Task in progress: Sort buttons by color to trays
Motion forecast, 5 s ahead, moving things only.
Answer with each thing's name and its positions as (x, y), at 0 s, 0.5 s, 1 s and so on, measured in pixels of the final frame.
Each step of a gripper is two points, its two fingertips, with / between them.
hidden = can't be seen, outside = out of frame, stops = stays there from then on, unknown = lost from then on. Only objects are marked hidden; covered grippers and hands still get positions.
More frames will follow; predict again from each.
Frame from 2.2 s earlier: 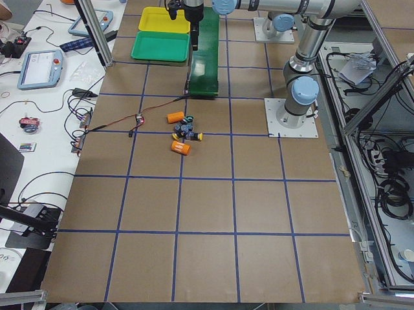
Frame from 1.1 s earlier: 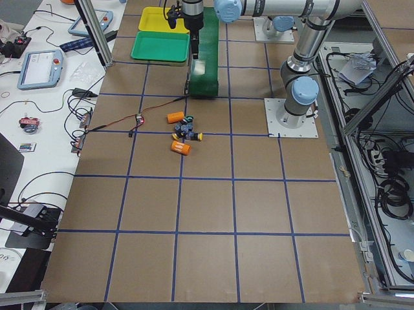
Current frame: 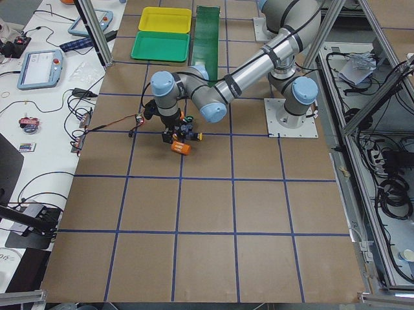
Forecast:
orange cylinder with white print: (180, 148) (181, 148) (181, 148) (179, 142) (178, 132) (187, 111) (196, 90) (203, 75) (203, 73) (204, 71) hidden
robot's left gripper: (171, 148)/(179, 133) (174, 161)/(182, 145) (178, 157)/(186, 141) (182, 155)/(188, 143) (175, 132)/(181, 124) (187, 84)/(195, 79) (198, 77)/(207, 75) (200, 81)/(209, 79) (192, 77)/(209, 75) (189, 95)/(205, 88) (180, 110)/(193, 100)

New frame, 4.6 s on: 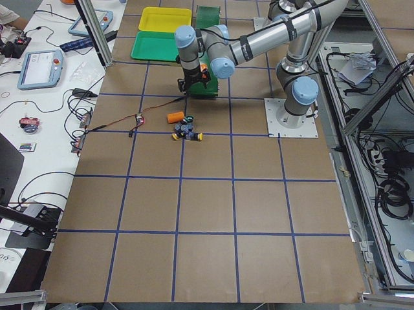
orange cylinder with white print: (204, 70) hidden hidden hidden hidden (204, 60) (205, 58) (205, 55) hidden hidden hidden
plain orange cylinder: (175, 117) (175, 117) (175, 117) (175, 116) (175, 114) (175, 111) (178, 106) (180, 101) (188, 93) (198, 86) (205, 79)
robot's left gripper: (188, 100)/(204, 92) (178, 113)/(190, 102) (176, 116)/(179, 102) (177, 118)/(177, 104) (174, 120)/(174, 106) (172, 121)/(172, 107) (174, 120)/(174, 109) (176, 110)/(177, 103) (193, 92)/(199, 86) (202, 81)/(211, 79) (201, 80)/(211, 80)

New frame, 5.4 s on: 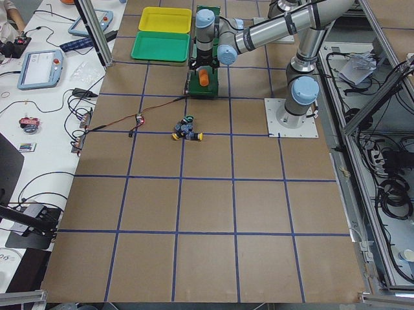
orange cylinder with white print: hidden hidden hidden (206, 41) (206, 39) (206, 37) (206, 35) (206, 33) (206, 31) (207, 29) (207, 27)
plain orange cylinder: (204, 77) hidden hidden hidden hidden (205, 65) (205, 62) hidden hidden hidden hidden
green push button: (180, 125) (180, 125) (180, 125) (180, 125) (180, 125) (180, 125) (180, 124) (182, 116) (184, 101) (190, 93) (197, 86)
robot's left gripper: (196, 75)/(212, 74) (180, 84)/(197, 82) (167, 99)/(184, 103) (168, 114)/(185, 118) (173, 121)/(190, 124) (175, 121)/(191, 124) (179, 122)/(189, 123) (176, 114)/(183, 115) (182, 96)/(188, 94) (191, 85)/(196, 80) (197, 83)/(200, 78)

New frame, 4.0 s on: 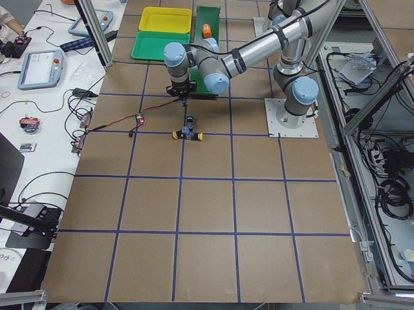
orange cylinder with white print: (206, 31) (207, 29) (207, 27) (207, 25) (207, 23) (207, 22) (207, 20) (207, 18) (208, 16) stops
plain orange cylinder: hidden hidden hidden (206, 51) (206, 49) hidden hidden hidden (206, 41) (206, 39) (206, 37)
green push button: (184, 100) (191, 93) (198, 85) (203, 79) (204, 77) hidden hidden hidden hidden (204, 65) hidden
robot's left gripper: (182, 94)/(189, 92) (192, 84)/(196, 80) (198, 83)/(200, 78) (201, 82)/(201, 77) (202, 82)/(202, 75) (198, 82)/(197, 69) (188, 97)/(194, 83) (178, 110)/(192, 101) (181, 117)/(198, 113) (183, 124)/(200, 122) (183, 125)/(197, 125)

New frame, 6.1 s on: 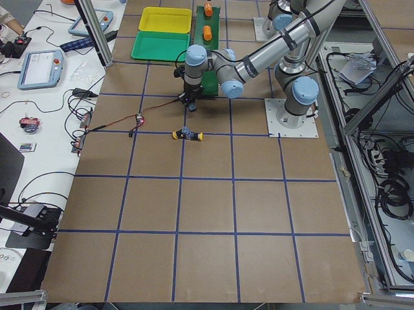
plain orange cylinder: (207, 32) (207, 30) hidden hidden hidden (208, 24) (208, 22) (208, 20) (208, 19) (208, 17) (208, 15)
green push button: hidden (205, 56) hidden hidden hidden hidden hidden (205, 45) (205, 44) (205, 43) (200, 38)
green push button: (191, 105) (195, 90) (198, 81) (201, 78) (202, 75) (202, 72) (202, 70) (202, 68) (202, 65) (203, 63) hidden
yellow push button: (180, 133) (180, 133) (180, 133) (180, 133) (180, 133) (180, 133) (180, 133) (180, 133) (180, 133) (180, 131) (185, 117)
robot's left gripper: (186, 107)/(192, 103) (190, 93)/(194, 88) (197, 83)/(198, 77) (204, 82)/(202, 74) (202, 81)/(198, 69) (185, 96)/(182, 83) (185, 120)/(181, 107) (183, 134)/(182, 120) (185, 140)/(185, 127) (186, 135)/(186, 129) (188, 116)/(188, 110)
robot's right gripper: (209, 2)/outside (209, 2)/outside (209, 2)/outside (208, 2)/outside (205, 8)/outside (202, 14)/(204, 5) (200, 24)/(202, 16) (201, 37)/(202, 28) (206, 44)/(206, 35) (207, 46)/(208, 37) (210, 45)/(211, 41)

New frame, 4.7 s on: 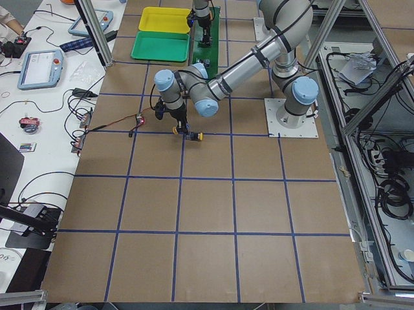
plain orange cylinder: (208, 16) (208, 14) (208, 13) (208, 11) (208, 9) (208, 7) (208, 6) hidden hidden hidden hidden
green push button: (205, 43) (196, 33) (187, 25) (179, 30) (174, 34) (171, 37) stops
green push button: (203, 63) hidden hidden hidden hidden hidden hidden hidden hidden (204, 44) hidden
yellow push button: (180, 129) (189, 106) (197, 84) (199, 80) (200, 78) (202, 76) (202, 74) (202, 71) (202, 69) (202, 67) hidden
yellow push button: (194, 136) (194, 136) (194, 136) (194, 136) (194, 136) (194, 136) (194, 136) (194, 136) (195, 135) (195, 133) (193, 101)
robot's left gripper: (187, 130)/(187, 124) (193, 102)/(194, 96) (202, 90)/(203, 84) (203, 84)/(203, 78) (204, 83)/(205, 71) (197, 91)/(198, 78) (192, 116)/(192, 102) (188, 134)/(189, 120) (190, 141)/(192, 127) (193, 135)/(193, 130) (190, 103)/(191, 99)
robot's right gripper: (209, 47)/(210, 40) (209, 41)/(209, 38) (193, 31)/(194, 28) (178, 38)/(178, 35) (176, 40)/(177, 36) (174, 34)/(177, 26) (188, 18)/(190, 9) (201, 27)/(203, 17) (202, 37)/(204, 28) (202, 43)/(204, 34) (205, 46)/(206, 38)

